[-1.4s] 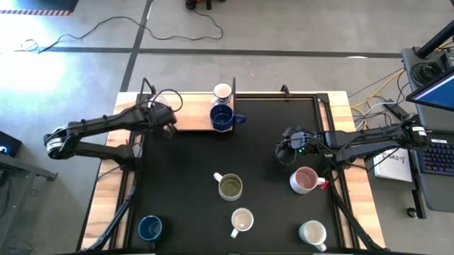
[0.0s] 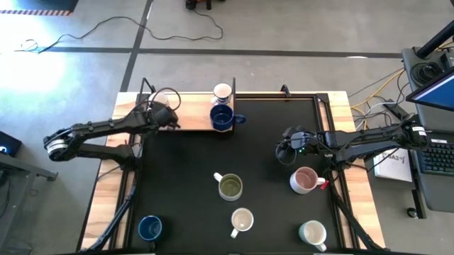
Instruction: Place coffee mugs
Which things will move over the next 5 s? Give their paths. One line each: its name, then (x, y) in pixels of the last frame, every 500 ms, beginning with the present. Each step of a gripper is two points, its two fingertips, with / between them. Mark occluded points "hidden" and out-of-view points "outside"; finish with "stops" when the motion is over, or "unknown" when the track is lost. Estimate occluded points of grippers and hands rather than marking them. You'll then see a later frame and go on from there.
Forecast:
left gripper: (157, 113)/(160, 108) (157, 112)/(160, 107) (157, 110)/(160, 106) (157, 110)/(159, 104) (156, 110)/(159, 100) stops

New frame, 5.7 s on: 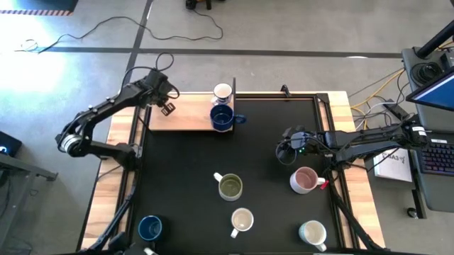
left gripper: (154, 100)/(157, 96) (154, 99)/(157, 95) (154, 99)/(157, 95) (153, 99)/(158, 94) (152, 99)/(159, 91) (157, 104)/(166, 95) (169, 126)/(176, 115) (170, 166)/(175, 155) (162, 202)/(170, 193) (153, 225)/(164, 219) (149, 232)/(161, 227)

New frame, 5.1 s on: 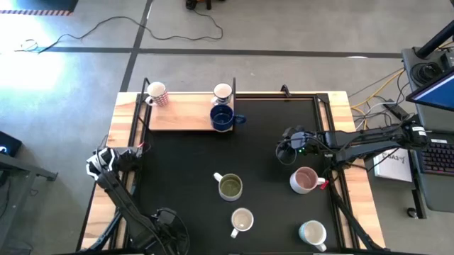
black mug with teal interior: hidden hidden hidden hidden hidden hidden hidden hidden (168, 124) (165, 118) (163, 115)
left gripper: (148, 233)/(160, 228) (150, 230)/(159, 226) (153, 228)/(158, 225) (158, 214)/(162, 212) (164, 192)/(168, 189) (171, 168)/(174, 165) (172, 151)/(175, 148) (169, 135)/(173, 133) (165, 123)/(169, 121) (163, 116)/(167, 115) (161, 113)/(165, 112)

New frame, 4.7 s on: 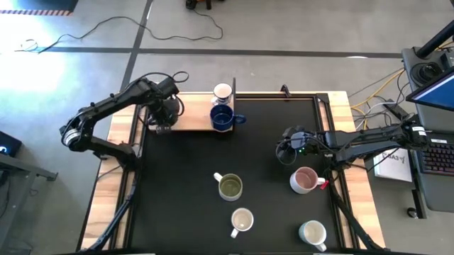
left gripper: (162, 114)/(166, 113) (160, 111)/(164, 110) (157, 110)/(161, 110) (157, 111)/(161, 110) (157, 111)/(162, 110) (157, 111)/(162, 110) (157, 110)/(162, 110) (155, 107)/(165, 108) (155, 106)/(166, 103) (158, 110)/(168, 102) (159, 114)/(168, 104)

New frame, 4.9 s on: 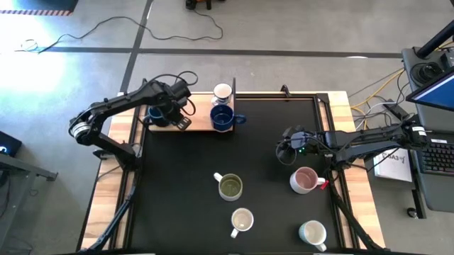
left gripper: (159, 114)/(168, 104) (157, 115)/(167, 106) (156, 115)/(165, 107) (155, 116)/(163, 108) (156, 116)/(164, 108) (159, 114)/(167, 106) (160, 114)/(168, 106) (162, 115)/(169, 107) (167, 118)/(174, 109) (172, 121)/(179, 112) (178, 132)/(185, 122)

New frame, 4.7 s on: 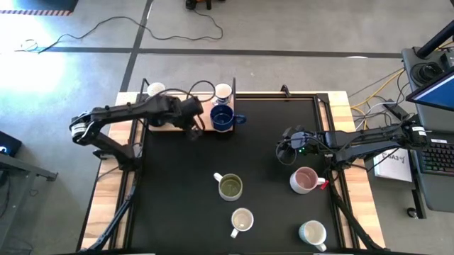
left gripper: (174, 123)/(181, 113) (181, 138)/(187, 128) (188, 153)/(193, 142) (193, 162)/(198, 151) (194, 163)/(199, 152) (196, 168)/(201, 156) (200, 174)/(206, 162) (207, 181)/(215, 170) (216, 186)/(224, 176) (219, 184)/(224, 179) (218, 182)/(222, 178)

